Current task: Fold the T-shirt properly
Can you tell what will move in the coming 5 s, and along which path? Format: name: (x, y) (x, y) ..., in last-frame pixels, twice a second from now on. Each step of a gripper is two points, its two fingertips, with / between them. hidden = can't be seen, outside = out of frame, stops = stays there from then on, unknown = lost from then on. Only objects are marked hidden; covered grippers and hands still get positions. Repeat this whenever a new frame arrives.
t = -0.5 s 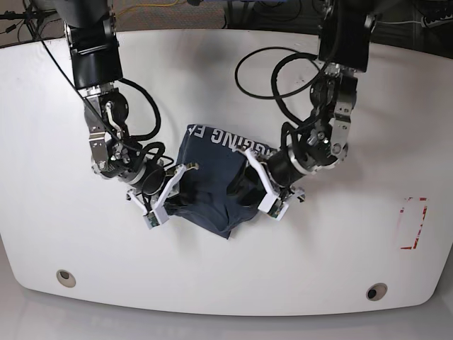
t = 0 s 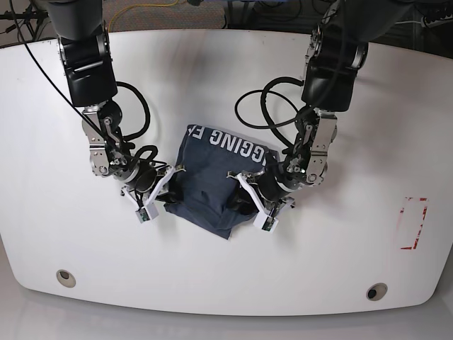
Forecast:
navy T-shirt with white lettering: (222, 180) (223, 180) (224, 179) (228, 179) (233, 179) (290, 187) (369, 146) (415, 132) (430, 133) stops
robot's left gripper: (242, 221)/(230, 216) (245, 222)/(233, 217) (248, 228)/(235, 222) (247, 225)/(219, 219) (240, 196)/(215, 186) (296, 194)/(272, 186) (372, 159)/(349, 149) (426, 147)/(404, 137) (447, 151)/(426, 141) outside/(431, 173) (393, 200)/(366, 191)
robot's right gripper: (181, 200)/(178, 201) (190, 202)/(186, 203) (153, 213)/(149, 214) (127, 197)/(122, 198) (127, 190)/(122, 192) (128, 190)/(123, 191) (135, 185)/(131, 186) (144, 174)/(139, 176) (145, 165)/(141, 167) (145, 166)/(141, 168) (137, 165)/(132, 167)

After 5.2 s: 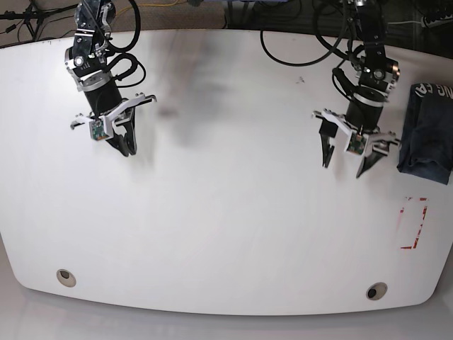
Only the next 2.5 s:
robot's left gripper: (364, 185)/(336, 176) (320, 101)/(294, 91) (315, 26)/(290, 15) outside outside outside
robot's right gripper: (133, 156)/(128, 157) (125, 94)/(121, 95) (131, 41)/(129, 41) outside outside outside

